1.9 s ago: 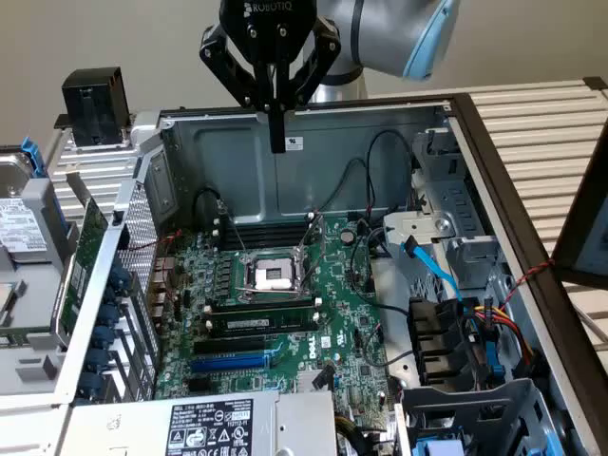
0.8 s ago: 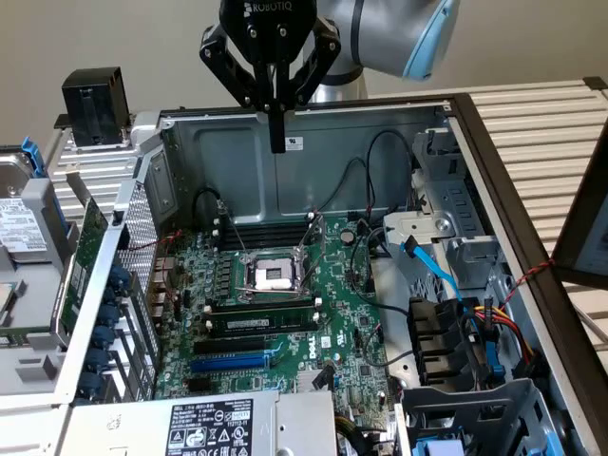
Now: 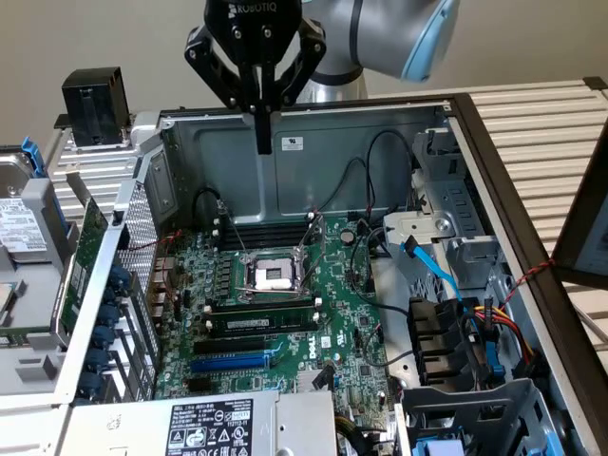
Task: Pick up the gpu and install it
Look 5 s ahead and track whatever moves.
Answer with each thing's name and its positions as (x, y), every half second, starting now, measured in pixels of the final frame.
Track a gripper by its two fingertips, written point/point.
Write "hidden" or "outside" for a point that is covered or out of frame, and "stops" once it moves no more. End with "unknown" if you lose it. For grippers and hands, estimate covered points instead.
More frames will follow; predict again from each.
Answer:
black robot gripper: (261, 154)/(269, 153) (239, 156)/(247, 155) (217, 158)/(224, 157) (195, 159)/(202, 159) (172, 161)/(180, 161) (148, 164)/(156, 163) (124, 166)/(132, 165) (101, 168)/(108, 167) (77, 171)/(85, 170) (53, 174)/(61, 173) (32, 179)/(39, 178)

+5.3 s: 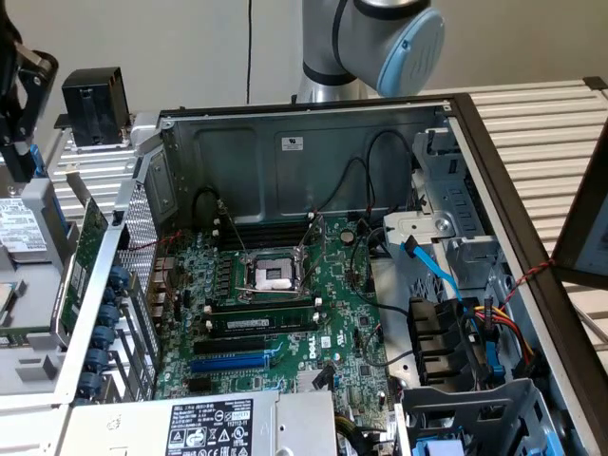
black robot gripper: (19, 182)/(27, 181) (7, 186)/(13, 185) (0, 188)/(5, 187) (0, 188)/(5, 187) (0, 188)/(5, 187) (0, 188)/(5, 186) (0, 188)/(6, 186) (0, 189)/(9, 187) (0, 190)/(13, 188) (0, 191)/(16, 188) (0, 193)/(19, 190)

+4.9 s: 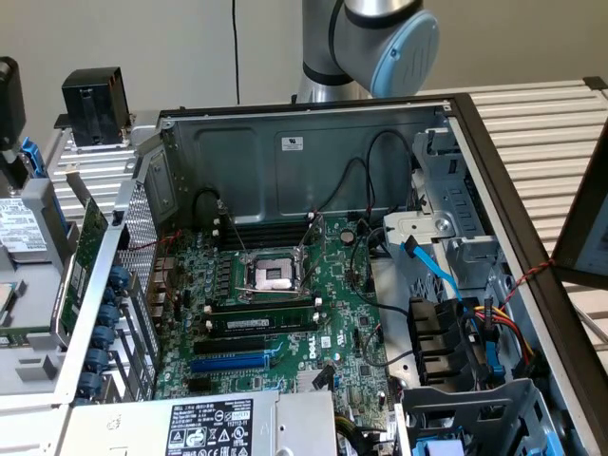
black robot gripper: (0, 192)/(19, 189) (0, 199)/(21, 196) (0, 207)/(23, 203) (0, 214)/(25, 210) (0, 221)/(28, 217) (3, 231)/(31, 226) (7, 239)/(35, 235) (12, 247)/(41, 243) (16, 252)/(47, 247) (20, 256)/(54, 251) (23, 260)/(61, 254)

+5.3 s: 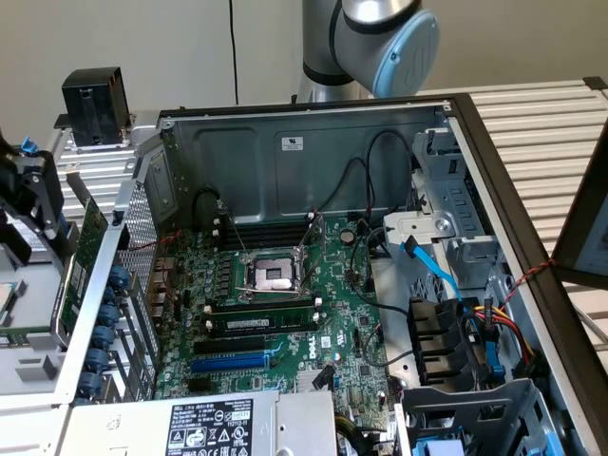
black robot gripper: (26, 263)/(66, 256) (30, 266)/(68, 260) (33, 270)/(70, 263) (36, 274)/(70, 268) (40, 277)/(72, 271) (44, 280)/(75, 274) (49, 285)/(79, 278) (57, 291)/(84, 283) (60, 293)/(85, 286) stops

